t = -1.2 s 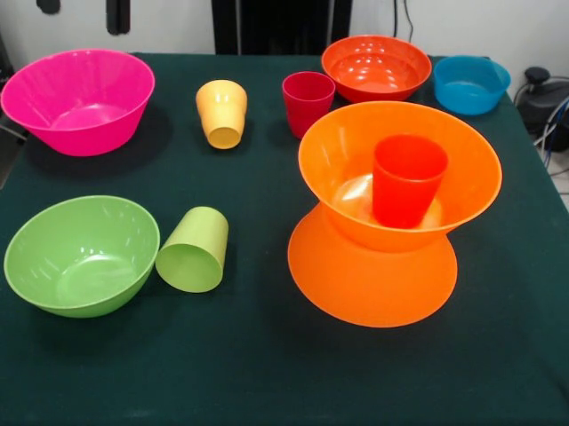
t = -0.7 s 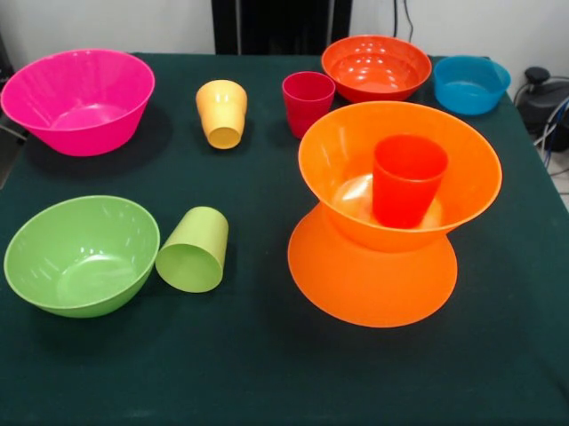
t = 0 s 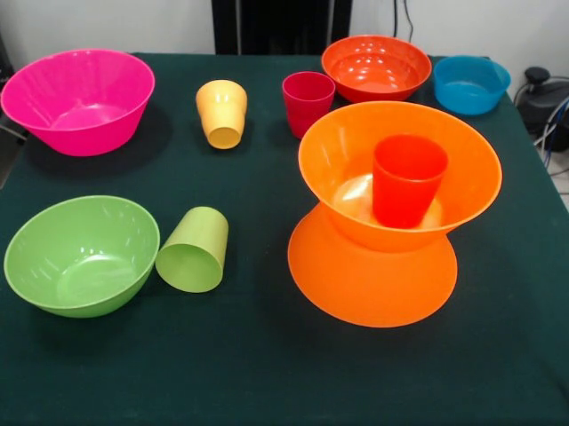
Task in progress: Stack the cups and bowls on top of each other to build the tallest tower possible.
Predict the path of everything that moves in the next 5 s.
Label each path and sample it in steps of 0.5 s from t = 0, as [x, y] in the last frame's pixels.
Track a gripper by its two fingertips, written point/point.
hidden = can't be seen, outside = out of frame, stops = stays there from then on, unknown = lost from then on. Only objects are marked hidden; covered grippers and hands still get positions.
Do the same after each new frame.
gripper: outside outside outside outside [15, 29]/outside [23, 70]/outside [42, 101]/[19, 80] [99, 103]/[85, 81] [132, 97]/[127, 76] [106, 90]/[105, 69] [67, 83]/[70, 63]

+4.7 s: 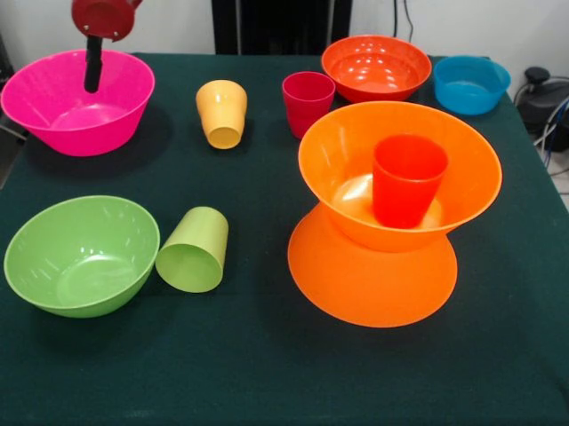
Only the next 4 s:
gripper: [88, 86]/[90, 66] [55, 88]/[58, 67] [59, 105]/[60, 83] [62, 123]/[62, 101] [55, 134]/[55, 111] [55, 147]/[55, 124] [56, 144]/[54, 121] [47, 112]/[45, 89] [29, 82]/[29, 60]

